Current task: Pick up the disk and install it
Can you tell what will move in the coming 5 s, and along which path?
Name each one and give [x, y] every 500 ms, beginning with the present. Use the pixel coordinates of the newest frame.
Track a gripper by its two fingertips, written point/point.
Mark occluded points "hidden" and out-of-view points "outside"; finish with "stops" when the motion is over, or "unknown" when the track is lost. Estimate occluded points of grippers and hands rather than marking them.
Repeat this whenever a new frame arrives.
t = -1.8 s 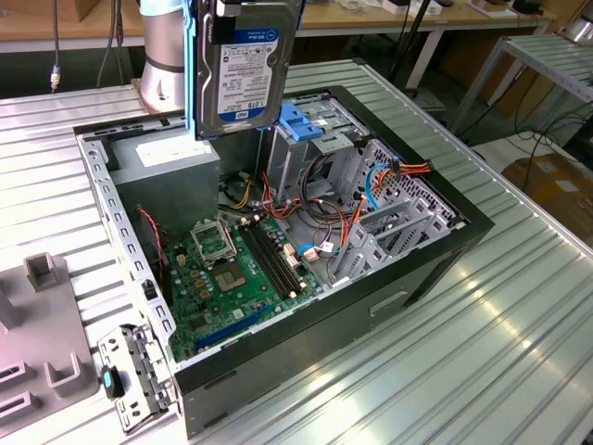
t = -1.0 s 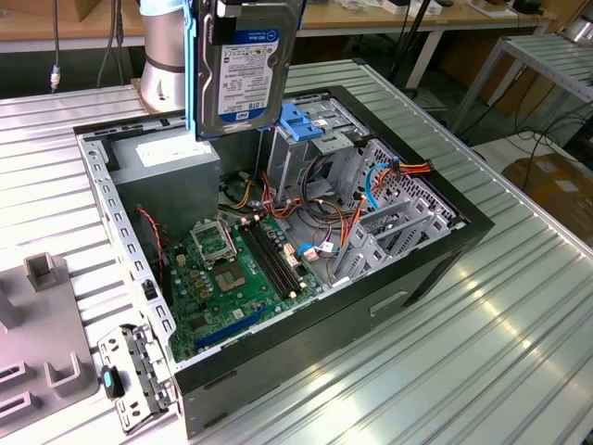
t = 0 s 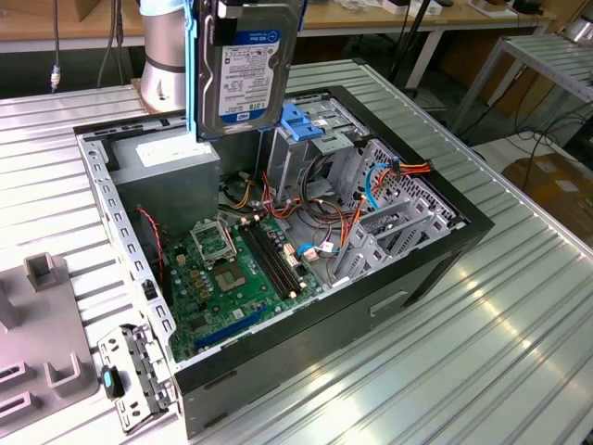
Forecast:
hard disk in blue caddy: [243, 57] [243, 57] [244, 57] [246, 59] [250, 64] [251, 65] [251, 65] [252, 66] stops
gripper: [214, 31]/[227, 46] [214, 31]/[227, 46] [215, 32]/[228, 46] [218, 35]/[231, 50] [220, 37]/[233, 53] [221, 38]/[234, 53] [221, 39]/[235, 54] [222, 40]/[235, 55] [223, 41]/[236, 56] stops

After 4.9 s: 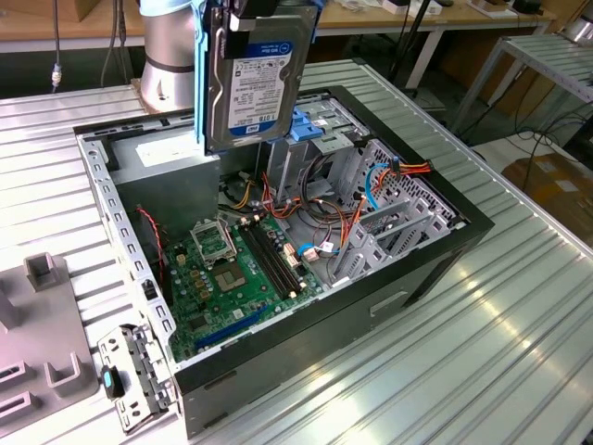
hard disk in blue caddy: [255, 70] [257, 72] [259, 74] [260, 76] [263, 80] [266, 83] [268, 86] [268, 86] [270, 87] [271, 89] [274, 91]
gripper: [225, 43]/[238, 58] [226, 44]/[240, 60] [228, 46]/[242, 62] [230, 49]/[244, 65] [235, 54]/[250, 71] [237, 57]/[252, 73] [237, 57]/[252, 74] [238, 58]/[253, 74] [239, 59]/[254, 76] [240, 60]/[255, 77] [243, 63]/[258, 80]

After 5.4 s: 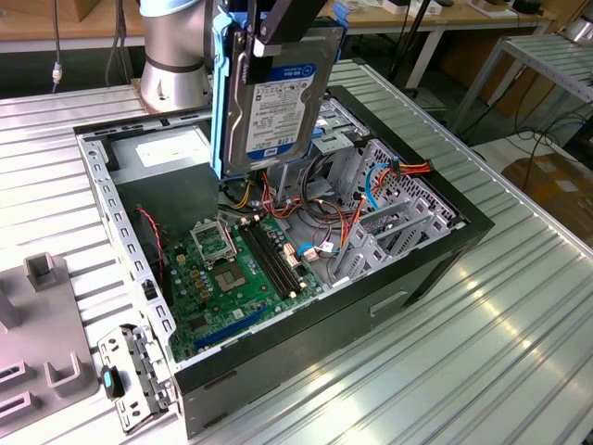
hard disk in blue caddy: [276, 94] [282, 96] [288, 99] [296, 98] [304, 99] [311, 106] [323, 109] [337, 107] [351, 106] [361, 112] [368, 122]
gripper: [245, 65]/[261, 83] [249, 68]/[265, 86] [260, 70]/[276, 88] [272, 69]/[288, 87] [273, 69]/[290, 87] [282, 80]/[299, 98] [291, 83]/[309, 100] [306, 83]/[325, 100] [328, 80]/[347, 97] [340, 82]/[359, 98] [352, 99]/[372, 116]

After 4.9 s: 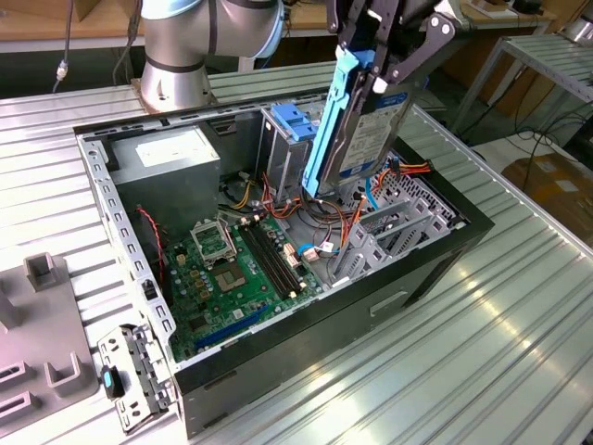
hard disk in blue caddy: [367, 121] [373, 129] [379, 135] [385, 140] [392, 145] [402, 145] [412, 146] [419, 150] [420, 159] [421, 166] [420, 167]
gripper: [350, 96]/[369, 112] [358, 107]/[378, 125] [358, 107]/[378, 125] [361, 110]/[381, 127] [375, 117]/[395, 134] [392, 116]/[411, 133] [409, 117]/[427, 133] [411, 126]/[430, 142] [416, 142]/[435, 158] stops

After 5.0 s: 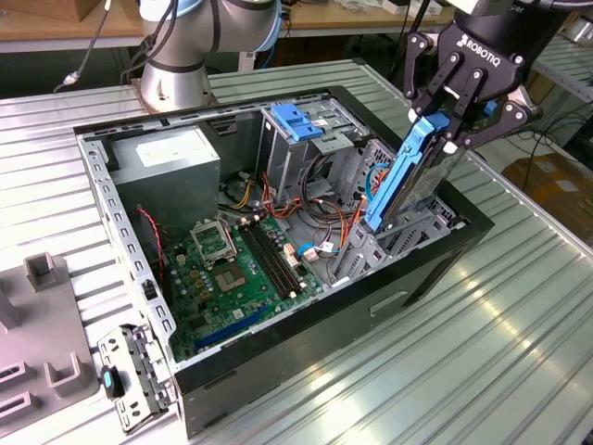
gripper: [415, 144]/[433, 161] [414, 146]/[431, 162] [411, 145]/[428, 161] [411, 145]/[428, 162] [410, 147]/[427, 164] [408, 150]/[425, 166] [407, 151]/[424, 168] [405, 151]/[422, 168] [405, 151]/[421, 167] [403, 148]/[419, 165] [401, 147]/[416, 163]

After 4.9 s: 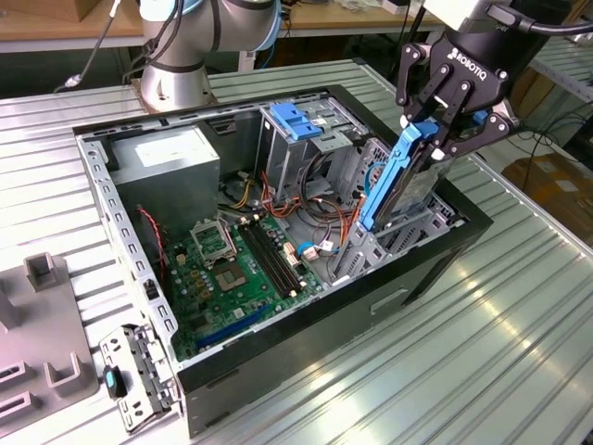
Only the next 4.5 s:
hard disk in blue caddy: [411, 171] [412, 173] [412, 176] [410, 181] [396, 204] [387, 222] [381, 236] stops
gripper: [401, 147]/[417, 164] [402, 148]/[417, 165] [403, 152]/[419, 169] [403, 156]/[418, 173] [403, 156]/[418, 173] [400, 155]/[420, 177] [397, 166]/[413, 184] [408, 177]/[410, 180] [411, 182]/[411, 182] [409, 185]/[410, 185]

